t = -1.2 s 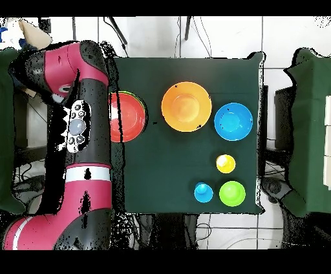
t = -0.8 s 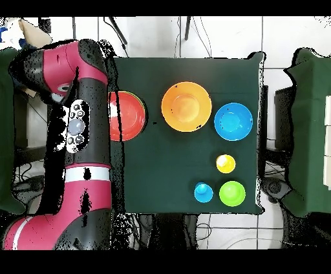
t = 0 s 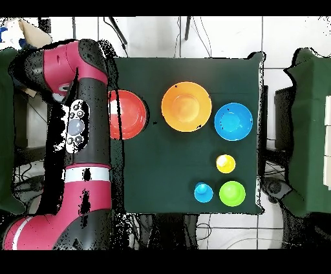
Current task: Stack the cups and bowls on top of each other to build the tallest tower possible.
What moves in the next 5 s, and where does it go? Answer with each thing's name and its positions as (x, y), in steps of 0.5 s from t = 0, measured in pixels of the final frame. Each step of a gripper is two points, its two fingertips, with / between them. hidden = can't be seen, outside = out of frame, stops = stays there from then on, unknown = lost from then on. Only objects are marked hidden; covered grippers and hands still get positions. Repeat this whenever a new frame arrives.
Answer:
gripper: (105, 100)/(105, 100) (103, 93)/(106, 95) (102, 89)/(110, 95) (103, 88)/(111, 94) (102, 86)/(110, 93) (99, 85)/(108, 91) (99, 85)/(108, 91) (94, 81)/(103, 87) (89, 76)/(98, 83) (91, 86)/(100, 95) (94, 105)/(104, 114)

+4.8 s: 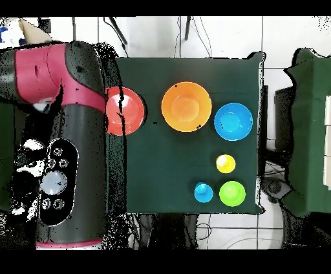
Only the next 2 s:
gripper: (92, 94)/(101, 103) (97, 108)/(107, 118) (123, 114)/(134, 123) (148, 122)/(160, 130) (161, 127)/(173, 134)

